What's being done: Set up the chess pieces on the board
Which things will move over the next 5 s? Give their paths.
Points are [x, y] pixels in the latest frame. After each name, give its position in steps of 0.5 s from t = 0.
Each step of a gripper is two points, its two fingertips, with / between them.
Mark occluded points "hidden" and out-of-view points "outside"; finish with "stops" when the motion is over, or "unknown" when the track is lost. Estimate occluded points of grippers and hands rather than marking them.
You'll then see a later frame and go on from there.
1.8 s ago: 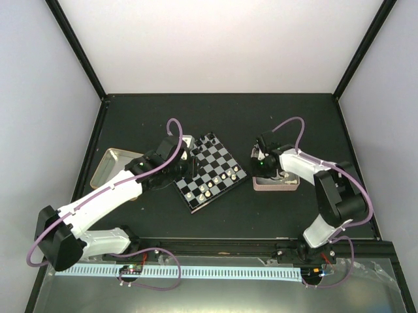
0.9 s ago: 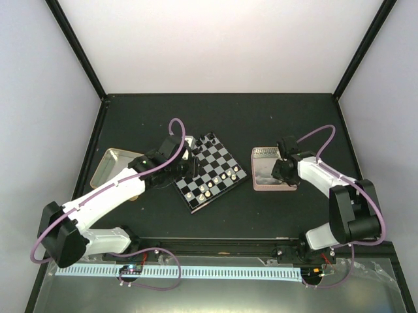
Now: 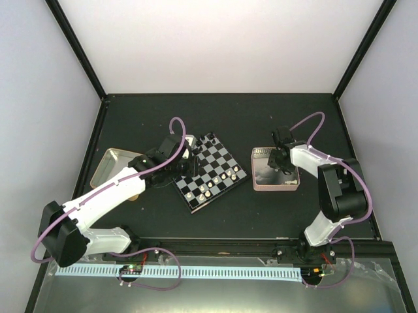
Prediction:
white chess piece: hidden hidden hidden hidden hidden hidden [215, 165] [214, 165] [215, 162] [215, 155] [212, 150]
left gripper: [202, 170]/[202, 162] [202, 170]/[202, 161] [202, 170]/[202, 161] [202, 170]/[202, 161] [203, 170]/[203, 161] [206, 169]/[206, 158] [210, 159]/[210, 154] [215, 165]/[215, 162] [215, 162]/[215, 158] [214, 153]/[213, 150] [212, 149]/[211, 144]
right gripper: [273, 168]/[275, 163] [274, 168]/[276, 162] [276, 168]/[278, 164] [277, 168]/[278, 165] [275, 163]/[277, 161] [260, 147]/[260, 144] [216, 169]/[216, 166] [215, 169]/[215, 166] [216, 164]/[216, 161] [216, 156]/[217, 154] [213, 151]/[214, 149]

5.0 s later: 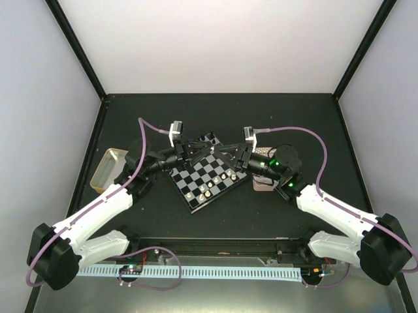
white chess piece: [212, 150] [212, 150] [213, 155] [224, 176] hidden hidden hidden hidden [215, 190] stops
left gripper: [212, 149]/[211, 144] [213, 149]/[211, 144] [197, 150]/[194, 144] [174, 165]/[170, 155] [168, 166]/[163, 155] [166, 167]/[162, 155] [166, 167]/[161, 155] [166, 167]/[161, 155] [166, 167]/[161, 155] [169, 166]/[165, 155] [174, 166]/[171, 156]
right gripper: [213, 151]/[214, 149] [213, 152]/[214, 149] [216, 157]/[216, 155] [224, 179]/[224, 175] [217, 187]/[216, 184] [214, 190]/[213, 186] [215, 189]/[212, 186] [215, 189]/[211, 186] [220, 184]/[216, 180] [260, 165]/[261, 157] [266, 168]/[268, 161]

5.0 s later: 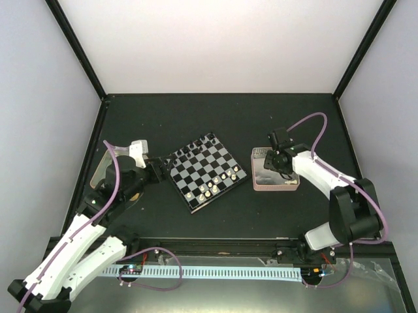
white chess rook: hidden hidden hidden hidden hidden hidden hidden hidden [252, 162] [245, 161] [235, 164]
left gripper: [174, 166]/[171, 156] [176, 165]/[174, 156] [178, 165]/[175, 156] [179, 165]/[176, 156] [180, 164]/[177, 156] [180, 165]/[178, 156] [181, 165]/[179, 156] [191, 164]/[189, 157] [208, 167]/[206, 160] [221, 165]/[220, 162] [234, 169]/[234, 165]
right gripper: [266, 168]/[268, 160] [266, 169]/[268, 162] [268, 168]/[270, 161] [270, 166]/[273, 160] [273, 164]/[276, 158] [274, 163]/[276, 159] [274, 163]/[276, 160] [265, 160]/[266, 157] [253, 162]/[254, 159] [247, 162]/[247, 158] [235, 163]/[235, 160]

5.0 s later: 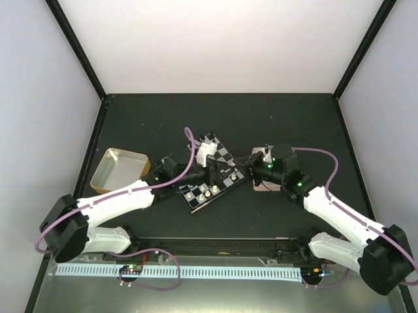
white chess rook: [234, 164] [230, 165] [220, 170] [198, 182] hidden hidden hidden hidden hidden [195, 203] [195, 203]
left gripper: [234, 169]/[234, 165] [232, 168]/[232, 165] [222, 172]/[222, 170] [199, 184]/[199, 181] [187, 197]/[188, 194] [186, 206]/[187, 203] [190, 205]/[191, 202] [193, 205]/[194, 201] [193, 206]/[197, 200] [195, 188]/[195, 182] [194, 172]/[193, 166]
right gripper: [234, 163]/[234, 160] [230, 164]/[230, 161] [231, 163]/[231, 157] [239, 156]/[237, 148] [244, 156]/[243, 148] [246, 157]/[245, 150] [246, 159]/[245, 151] [246, 161]/[246, 153] [246, 161]/[246, 153] [262, 160]/[262, 153] [271, 164]/[273, 157]

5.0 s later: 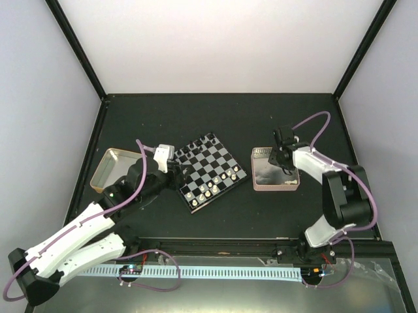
left gripper: [194, 171]/[193, 165] [195, 170]/[194, 165] [197, 170]/[196, 165] [201, 169]/[200, 164] [203, 170]/[202, 165] [205, 172]/[203, 167] stops
right gripper: [271, 164]/[274, 158] [274, 160]/[276, 156] [268, 158]/[269, 155] [246, 159]/[246, 156] [237, 168]/[237, 165] [238, 174]/[238, 172] stops

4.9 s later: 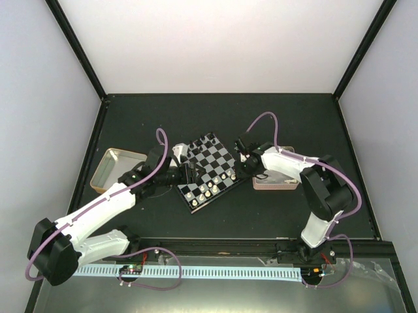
white chess piece: hidden hidden [214, 168] [211, 167] [211, 166] [211, 159] [210, 158] [214, 158] [242, 158] [244, 162] hidden
left gripper: [206, 173]/[205, 168] [210, 173]/[209, 168] [213, 169]/[212, 164] [211, 168]/[211, 164] [212, 165]/[212, 161] [213, 157]/[212, 152] [211, 157]/[209, 151] [205, 164]/[202, 153] [188, 167]/[185, 160] [181, 168]/[178, 161] [181, 170]/[178, 161]
right gripper: [237, 175]/[236, 173] [230, 170]/[230, 166] [214, 171]/[214, 168] [211, 171]/[211, 168] [211, 171]/[211, 168] [209, 163]/[210, 161] [209, 160]/[210, 157] [216, 161]/[217, 158] [244, 160]/[244, 157] [244, 165]/[244, 161] [240, 171]/[240, 168]

